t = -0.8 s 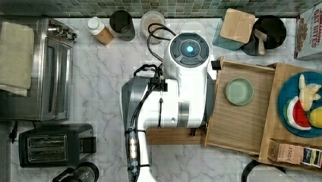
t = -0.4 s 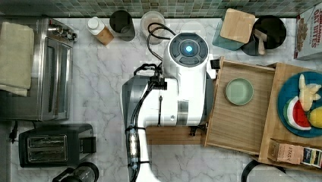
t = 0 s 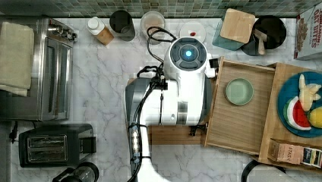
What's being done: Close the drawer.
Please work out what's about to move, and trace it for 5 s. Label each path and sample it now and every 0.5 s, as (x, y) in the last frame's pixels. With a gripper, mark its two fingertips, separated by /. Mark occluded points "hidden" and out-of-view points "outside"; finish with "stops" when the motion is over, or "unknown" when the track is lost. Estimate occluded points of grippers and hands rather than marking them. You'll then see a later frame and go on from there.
wooden drawer with black handle: (240, 106) (240, 106) (240, 106) (240, 106) (240, 106) (247, 107) (264, 110) (281, 113) (292, 115) stops
small green bowl: (240, 92) (240, 92) (240, 92) (240, 92) (240, 92) (246, 93) hidden hidden hidden hidden hidden
gripper: (177, 81)/(173, 79) (178, 79)/(174, 78) (181, 83)/(177, 82) (186, 89)/(183, 88) (192, 88)/(188, 87) (207, 89)/(203, 89) (220, 93)/(216, 93) (242, 99)/(238, 98) (253, 100)/(249, 100) stops

